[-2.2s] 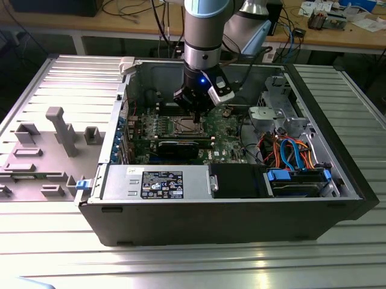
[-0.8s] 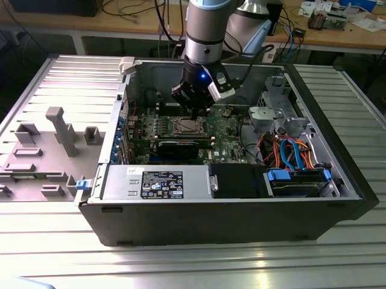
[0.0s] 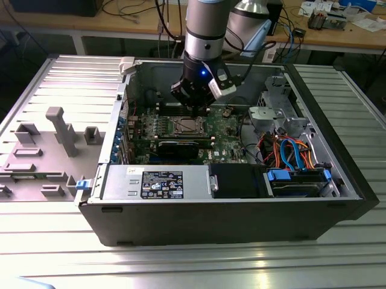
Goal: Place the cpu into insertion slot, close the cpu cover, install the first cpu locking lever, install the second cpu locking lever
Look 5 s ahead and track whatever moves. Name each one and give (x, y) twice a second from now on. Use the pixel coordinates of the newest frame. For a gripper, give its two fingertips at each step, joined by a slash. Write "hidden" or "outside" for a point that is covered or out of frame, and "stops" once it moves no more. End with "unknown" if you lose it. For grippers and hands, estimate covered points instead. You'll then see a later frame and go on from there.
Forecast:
gripper: (193, 117)/(193, 117) (193, 121)/(193, 121) (193, 121)/(193, 121) (193, 121)/(193, 121) (193, 121)/(193, 121) (192, 123)/(192, 123) (190, 124)/(189, 124) stops

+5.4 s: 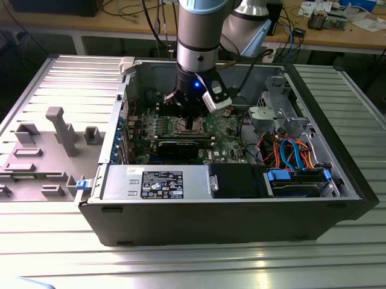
metal cpu locking lever: (194, 129) (193, 130) (191, 131) (190, 132) stops
gripper: (189, 127)/(189, 127) (188, 127)/(187, 127) (184, 128)/(184, 128) (181, 130)/(181, 130) (180, 132)/(180, 132) (180, 132)/(179, 132) (180, 132)/(179, 132) (179, 132)/(179, 132) (179, 133)/(179, 133) (177, 134)/(177, 134) (176, 134)/(176, 134)

